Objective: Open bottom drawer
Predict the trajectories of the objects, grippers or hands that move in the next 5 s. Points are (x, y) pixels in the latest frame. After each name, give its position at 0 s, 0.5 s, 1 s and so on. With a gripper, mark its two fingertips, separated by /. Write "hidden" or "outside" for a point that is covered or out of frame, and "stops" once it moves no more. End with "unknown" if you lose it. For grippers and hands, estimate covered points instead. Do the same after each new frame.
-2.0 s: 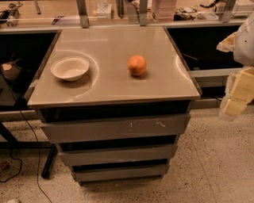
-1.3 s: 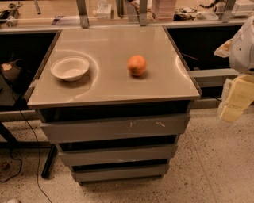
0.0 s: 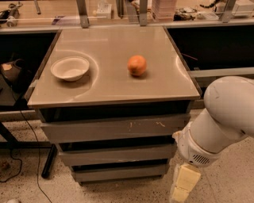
gripper with yellow fingers: (175, 201)/(173, 136) (169, 201)/(168, 148) (155, 201)/(156, 164) (148, 201)/(151, 171) (145, 201)/(148, 173) (143, 201)/(147, 172) (141, 201)/(146, 172) (141, 201)/(148, 171) (141, 201)/(148, 169) (143, 197)/(152, 165) (144, 195)/(154, 164)

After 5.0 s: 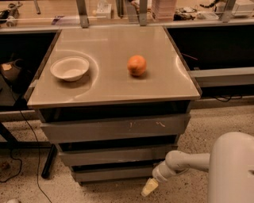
grey drawer: (120, 172) (120, 172) (120, 172) (120, 172) (120, 172) (120, 172) (120, 172) (120, 173) (121, 175) (121, 178) (121, 179)
gripper with yellow fingers: (144, 195)/(154, 164) (145, 193)/(156, 163) (145, 191)/(156, 162) (144, 189)/(155, 162) (143, 187)/(155, 161) (143, 188)/(154, 161) (142, 189)/(152, 162) (142, 190)/(150, 165) (143, 188)/(149, 168) (144, 186)/(147, 172) (144, 185)/(146, 174)

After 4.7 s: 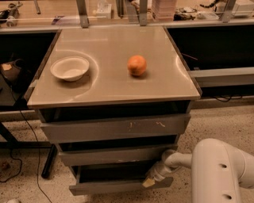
grey drawer: (121, 179) (121, 179) (121, 180) (121, 181) (121, 182) (121, 183) (122, 185) (122, 187) (122, 188) (122, 190) (122, 191)
gripper with yellow fingers: (144, 185)/(146, 174) (144, 185)/(146, 174) (144, 187)/(146, 176) (145, 189)/(147, 178) (145, 191)/(147, 180) (145, 193)/(148, 183) (146, 198)/(148, 188) (147, 201)/(149, 193) (149, 201)/(150, 197) outside outside

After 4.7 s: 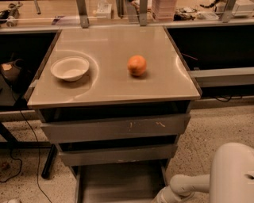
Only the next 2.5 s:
grey drawer: (122, 190) (122, 192) (123, 193) (123, 194) (123, 195) (123, 196)

